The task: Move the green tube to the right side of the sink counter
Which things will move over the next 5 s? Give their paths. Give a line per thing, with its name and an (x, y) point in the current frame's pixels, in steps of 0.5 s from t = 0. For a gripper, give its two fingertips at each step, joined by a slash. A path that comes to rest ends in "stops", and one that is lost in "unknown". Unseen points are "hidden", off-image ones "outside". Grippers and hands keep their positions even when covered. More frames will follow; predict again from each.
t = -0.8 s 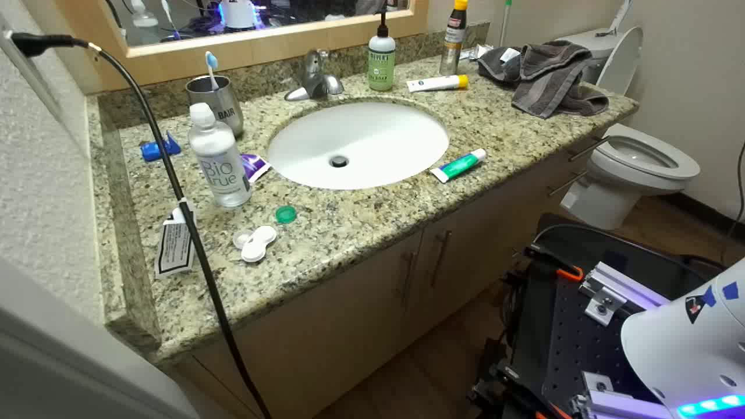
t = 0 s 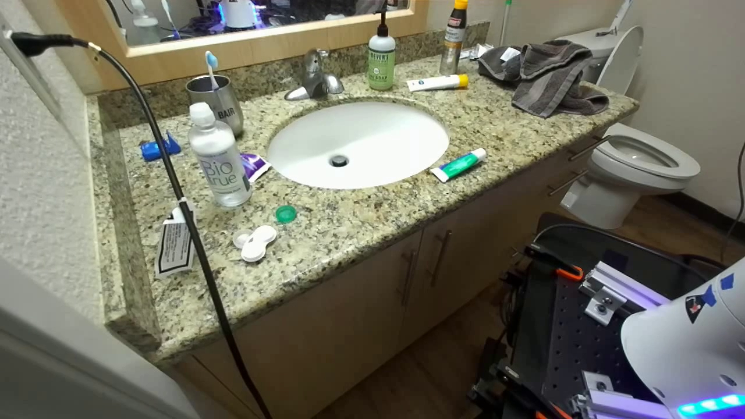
gripper: outside outside (539, 4)/(476, 11) (537, 66)/(482, 70) (542, 91)/(489, 92) (551, 143)/(498, 143) (514, 148)/(467, 139) (503, 157)/(458, 146) (490, 156)/(452, 139) (494, 159)/(458, 142) (489, 164)/(452, 147)

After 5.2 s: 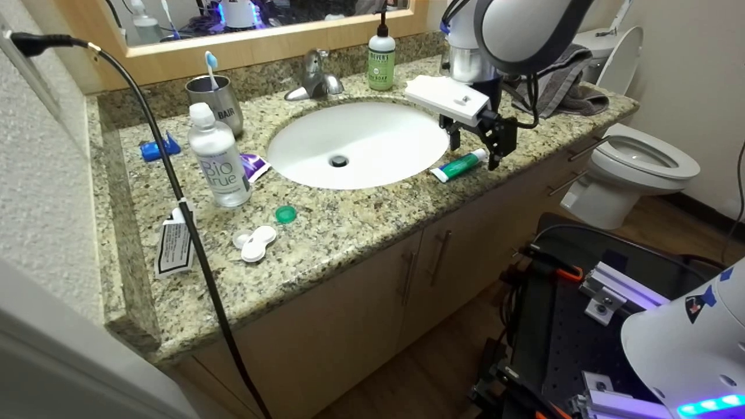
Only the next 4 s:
green tube with white cap: (459, 166) (459, 166) (459, 168) (450, 142) (432, 43) (426, 28) (424, 23) (443, 51) (445, 76)
gripper: (490, 166)/(455, 149) (492, 172)/(460, 158) (478, 167)/(464, 161) (461, 153)/(453, 148) (451, 43)/(442, 37) (445, 39)/(437, 32) (443, 20)/(440, 14) (466, 45)/(466, 41) (458, 85)/(460, 82)

